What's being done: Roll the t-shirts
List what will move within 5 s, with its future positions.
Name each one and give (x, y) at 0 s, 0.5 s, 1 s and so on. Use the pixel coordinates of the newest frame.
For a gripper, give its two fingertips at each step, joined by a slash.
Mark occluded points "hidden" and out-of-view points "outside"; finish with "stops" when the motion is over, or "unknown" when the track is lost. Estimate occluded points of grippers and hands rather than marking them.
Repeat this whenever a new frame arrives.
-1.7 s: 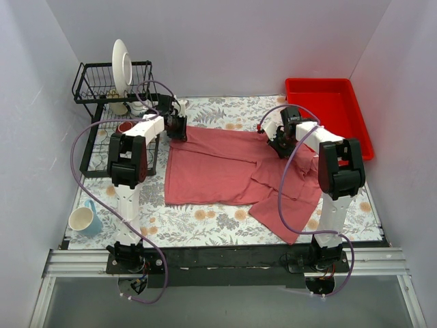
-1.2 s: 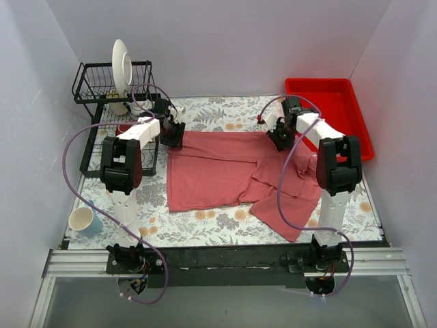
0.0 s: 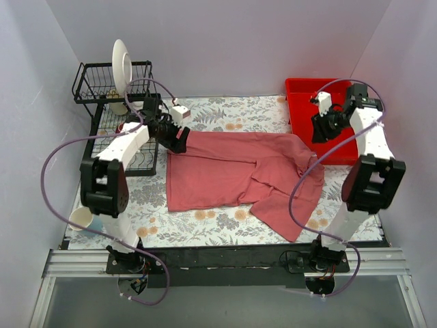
robot's left gripper: (175, 142)/(187, 151) (190, 160)/(199, 171) (184, 165)/(194, 176) (182, 158)/(192, 168) (181, 151)/(192, 160) (179, 152)/(190, 160) (174, 171)/(180, 183) (165, 198)/(163, 213) (174, 197)/(173, 209) (174, 205)/(172, 216) (170, 212)/(170, 213)
robot's right gripper: (312, 141)/(318, 137) (294, 214)/(291, 204) (295, 242)/(287, 233) (295, 247)/(287, 240) (296, 244)/(290, 239) (292, 239)/(291, 238) (294, 227)/(294, 227) (290, 220)/(290, 220) (288, 212)/(288, 212) (290, 209)/(290, 209) (295, 202)/(295, 202)

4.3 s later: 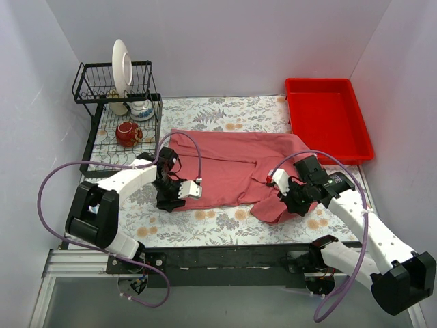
pink-red t-shirt: (245, 174) (243, 177) (241, 181) (240, 184) (240, 181) (240, 173) (241, 171) stops
robot's left gripper: (174, 201)/(172, 212) (173, 208)/(172, 210) (165, 215)/(165, 216) (160, 220)/(160, 222) (160, 206)/(160, 207) (160, 179)/(160, 180) (163, 167)/(163, 168) (161, 164)/(162, 165) (161, 161)/(162, 165) (170, 165)/(173, 170) (169, 183)/(172, 188)
robot's right gripper: (289, 210)/(289, 210) (293, 206)/(293, 206) (309, 202)/(309, 202) (317, 202)/(317, 202) (316, 181)/(316, 181) (320, 165)/(320, 165) (319, 157)/(319, 157) (316, 148)/(316, 148) (313, 145)/(313, 145) (321, 154)/(328, 149) (314, 194)/(320, 188)

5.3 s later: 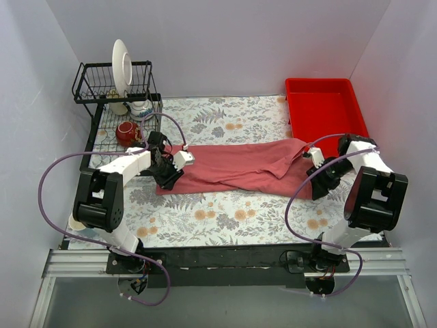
pink-red t-shirt: (240, 169) (238, 173) (232, 182) (222, 191) (221, 192) (221, 192) (221, 192) (222, 192) (224, 192) stops
robot's left gripper: (169, 184)/(172, 189) (168, 187)/(170, 191) (160, 207)/(161, 211) (145, 222)/(145, 226) (155, 191)/(158, 199) (150, 208)/(152, 215) (148, 210)/(151, 217) (147, 211)/(149, 218) (146, 205)/(148, 213) (176, 147)/(180, 160) (252, 179)/(252, 188)
robot's right gripper: (313, 199)/(319, 193) (314, 199)/(317, 196) (320, 208)/(321, 207) (325, 215)/(325, 214) (305, 191)/(307, 185) (303, 208)/(305, 201) (300, 213)/(301, 209) (305, 213)/(305, 213) (312, 210)/(312, 210) (320, 189)/(322, 183) (324, 155)/(330, 151)

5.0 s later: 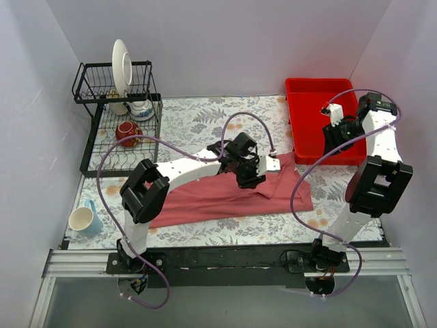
pink-red t-shirt: (226, 191) (226, 191) (226, 191) (226, 191) (225, 191) (225, 191) (225, 191) (224, 191) (214, 182) (207, 175) (209, 172)
robot's left gripper: (254, 180)/(255, 188) (271, 187)/(271, 195) (267, 192)/(267, 199) (266, 188)/(266, 191) (255, 172)/(255, 173) (248, 175)/(251, 178) (235, 159)/(241, 165) (171, 200)/(172, 201) (157, 219)/(158, 221) (163, 195)/(166, 199) (172, 210)/(173, 212)
robot's right gripper: (323, 156)/(329, 152) (320, 161)/(326, 159) (321, 161)/(327, 158) (320, 159)/(326, 157) (320, 159)/(326, 157) (319, 159)/(325, 157) (304, 161)/(309, 157) (273, 169)/(273, 168) (261, 169)/(261, 169) (240, 131)/(241, 129) (248, 121)/(248, 121)

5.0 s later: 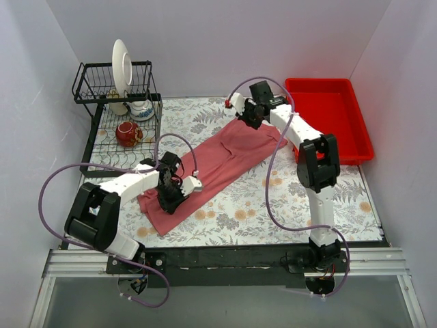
pink-red t-shirt: (209, 172) (215, 175) (225, 173) (231, 172) stops
robot's left gripper: (172, 212)/(173, 214) (195, 223)/(195, 225) (244, 209)/(245, 215) (205, 185)/(211, 190) (201, 164)/(209, 164) (218, 136)/(223, 134) (233, 144)/(236, 142) (240, 153)/(242, 153) (238, 155)/(239, 155) (236, 151)/(237, 151) (228, 159)/(233, 158)
robot's right gripper: (248, 124)/(248, 124) (243, 124)/(243, 124) (240, 106)/(242, 103) (247, 141)/(252, 137) (248, 172)/(253, 166) (249, 158)/(257, 152) (257, 146)/(263, 142) (252, 150)/(257, 147) (254, 152)/(260, 149) stops

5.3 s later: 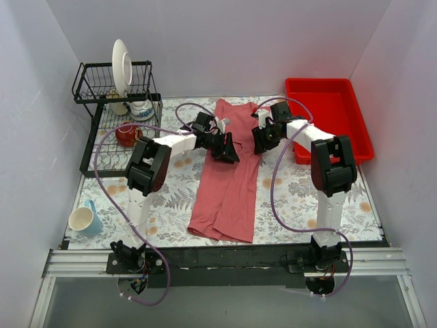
robot's left gripper: (235, 163)/(240, 161) (238, 166)/(239, 166) (232, 163)/(233, 163) (221, 175)/(227, 174) (225, 188)/(232, 188) (226, 192)/(229, 192) (227, 193)/(228, 193) (218, 194)/(224, 194) (236, 203)/(237, 204) (243, 219)/(243, 220) (247, 205)/(251, 213)
robot's right gripper: (255, 152)/(261, 149) (256, 154)/(262, 151) (256, 155)/(262, 152) (257, 151)/(264, 146) (256, 154)/(264, 150) (255, 157)/(263, 152) (255, 157)/(263, 152) (256, 156)/(263, 151) (250, 138)/(255, 133) (232, 125)/(237, 117) (235, 118)/(243, 110)

